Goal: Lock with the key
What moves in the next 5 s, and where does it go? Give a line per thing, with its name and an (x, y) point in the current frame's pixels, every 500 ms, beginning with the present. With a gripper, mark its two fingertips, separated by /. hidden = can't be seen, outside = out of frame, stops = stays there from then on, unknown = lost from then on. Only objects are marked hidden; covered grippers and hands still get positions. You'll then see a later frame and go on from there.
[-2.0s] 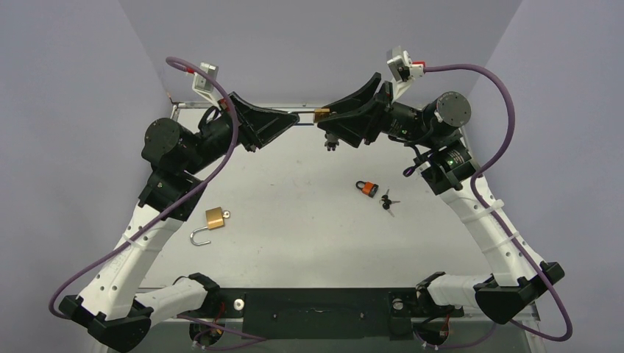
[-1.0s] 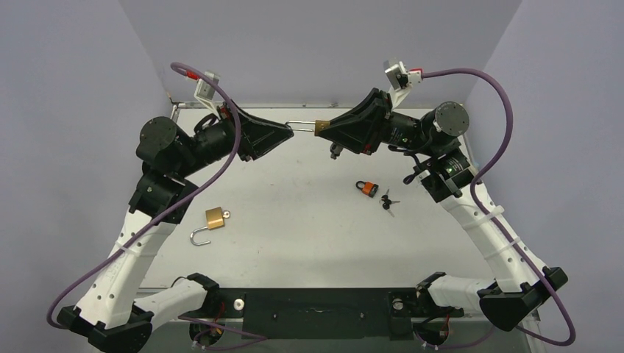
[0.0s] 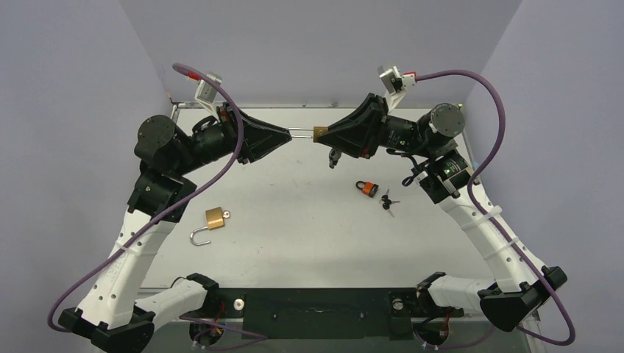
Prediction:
small brass padlock: (308, 134) (308, 135) (306, 134) (307, 129) (307, 133) (308, 136) (309, 133) (310, 134) (311, 134) (307, 131) (316, 177)
key with grey figure keychain: (334, 156) (334, 156) (329, 154) (326, 154) (322, 159) (318, 161) (319, 157) (320, 161) (323, 163) (331, 172) (335, 200)
robot's left gripper: (289, 131)/(290, 133) (290, 134)/(290, 134) (291, 132)/(291, 132) (294, 125)/(294, 125) (295, 122)/(295, 122) (298, 123)/(298, 123) (299, 119)/(299, 119) (301, 121)/(301, 121) (302, 120)/(302, 120) (298, 116)/(298, 116) (310, 166)/(310, 166)
robot's right gripper: (318, 138)/(318, 136) (317, 140)/(317, 138) (312, 139)/(313, 138) (310, 137)/(310, 136) (307, 145)/(308, 142) (318, 153)/(322, 143) (314, 161)/(324, 151) (317, 154)/(325, 148) (322, 152)/(322, 152) (330, 166)/(330, 166) (337, 194)/(337, 194)

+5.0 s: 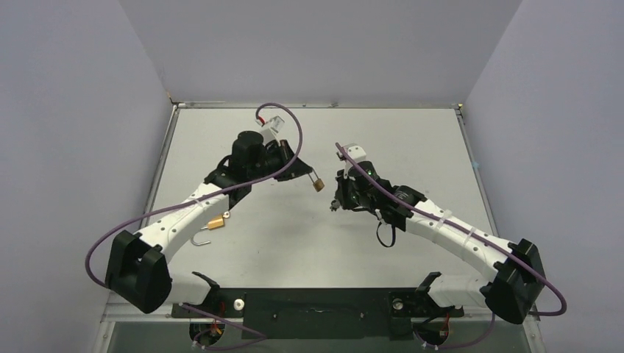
small brass padlock: (317, 181) (322, 204) (323, 214) stops
large brass padlock with key: (212, 223) (212, 223) (212, 223) (212, 223) (212, 223) (212, 223) (214, 223) (255, 227) stops
robot's left gripper: (311, 169)/(311, 169) (321, 199)/(321, 199) (315, 204)/(317, 203) (298, 194)/(306, 192) (228, 187)/(240, 179) (197, 215)/(205, 201) (211, 217)/(222, 205) (249, 219)/(261, 208) (206, 193)/(217, 179) (189, 193)/(200, 178) (192, 201)/(203, 185)
robot's right gripper: (338, 195)/(338, 195) (338, 203)/(338, 203) (334, 202)/(339, 201) (327, 198)/(341, 198) (326, 191)/(342, 191) (322, 191)/(337, 191) (323, 192)/(338, 192) (320, 194)/(335, 195) (268, 201)/(287, 202) (262, 212)/(281, 216) (258, 218)/(276, 220)

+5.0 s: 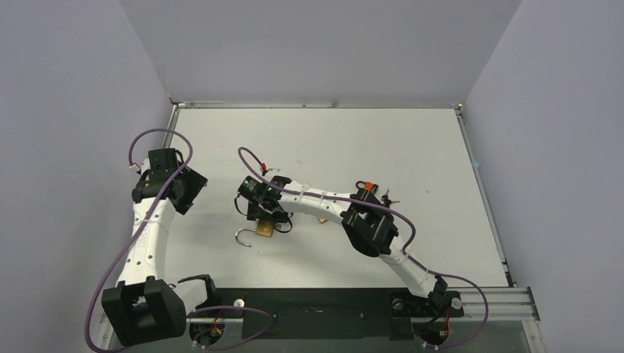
large brass padlock with key: (258, 230) (260, 231) (266, 229) (280, 221) (281, 192) (291, 185) (301, 179) (308, 175) (309, 171) (307, 163) (302, 150)
robot's left gripper: (192, 201)/(203, 186) (197, 204)/(207, 188) (202, 209)/(212, 194) (225, 199)/(235, 189) (244, 173)/(257, 171) (264, 169)/(277, 173) (279, 170)/(289, 176) (285, 174)/(291, 178) (289, 176)/(290, 177) (291, 166)/(291, 166) (294, 142)/(294, 142)
robot's right gripper: (259, 218)/(276, 220) (262, 217)/(275, 217) (262, 217)/(275, 216) (281, 207)/(293, 208) (284, 182)/(295, 184) (300, 174)/(312, 175) (312, 162)/(323, 164) (313, 162)/(324, 164) (313, 159)/(324, 160) (315, 150)/(329, 152) (343, 116)/(360, 115)

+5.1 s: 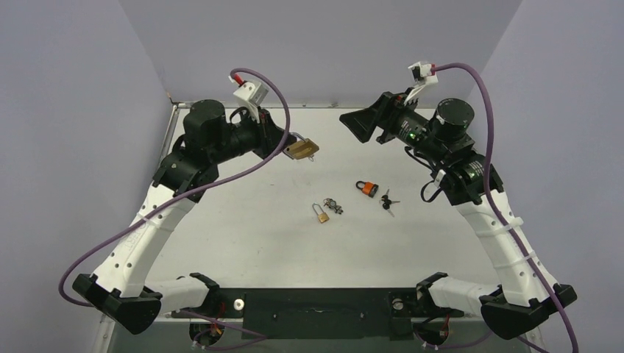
large brass padlock with key: (301, 147) (310, 115) (311, 108) (312, 105) (312, 106) (312, 107) (310, 111) (309, 125) (314, 140) (316, 149) (313, 150)
robot's left gripper: (295, 136)/(295, 136) (293, 102)/(293, 102) (290, 91)/(290, 91) (290, 91)/(290, 91) (290, 91)/(290, 91) (290, 91)/(290, 91) (288, 89)/(288, 89) (280, 117)/(284, 122) (282, 132)/(286, 138) (285, 140)/(287, 143) (285, 143)/(286, 144)
robot's right gripper: (342, 116)/(358, 113) (335, 113)/(343, 100) (321, 109)/(323, 94) (318, 113)/(316, 99) (314, 111)/(313, 103) (312, 112)/(311, 106) (310, 114)/(310, 112) (312, 126)/(312, 125) (319, 144)/(318, 142) (319, 153)/(319, 151) (316, 157)/(316, 155)

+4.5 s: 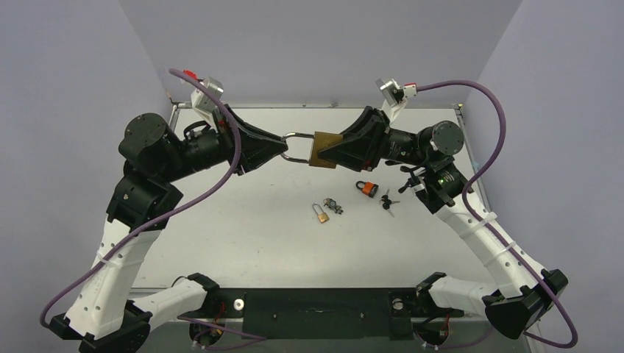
large brass padlock with key: (316, 149) (313, 151) (311, 146) (307, 138) (305, 135) (307, 136) (312, 138) (316, 134) (318, 125) stops
robot's left gripper: (286, 140)/(287, 142) (285, 144)/(286, 144) (286, 139)/(286, 139) (287, 135)/(288, 135) (283, 133)/(284, 133) (293, 133)/(293, 134) (299, 138)/(299, 138) (302, 137)/(302, 137) (305, 121)/(305, 121) stops
robot's right gripper: (319, 153)/(318, 151) (316, 157)/(315, 155) (313, 150)/(313, 148) (308, 142)/(308, 140) (302, 138)/(302, 137) (304, 139)/(306, 138) (308, 143)/(310, 142) (310, 141)/(312, 139) (312, 128)/(314, 127) stops

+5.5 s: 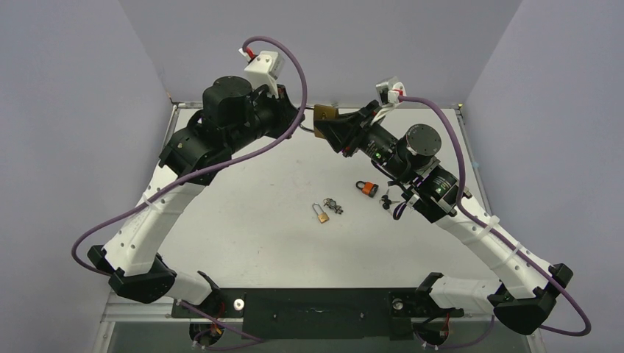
large brass padlock with key: (320, 121) (323, 115) (326, 112) (325, 114) (323, 118) (320, 122) (324, 117) (325, 118) (318, 131) (317, 140) (315, 163)
robot's left gripper: (308, 117)/(308, 117) (311, 110)/(312, 111) (314, 108)/(314, 108) (316, 102)/(317, 102) (322, 94)/(323, 94) (304, 122)/(305, 122) (308, 127)/(309, 127) (313, 113)/(314, 114) (302, 137)/(303, 138) (303, 139)/(304, 140) (319, 149)/(320, 149)
robot's right gripper: (311, 125)/(314, 124) (313, 120)/(316, 119) (314, 117)/(317, 116) (314, 112)/(317, 110) (316, 100)/(318, 98) (299, 128)/(301, 126) (298, 132)/(300, 131) (304, 121)/(306, 119) (301, 141)/(303, 140) (301, 146)/(307, 142) (303, 161)/(313, 155)

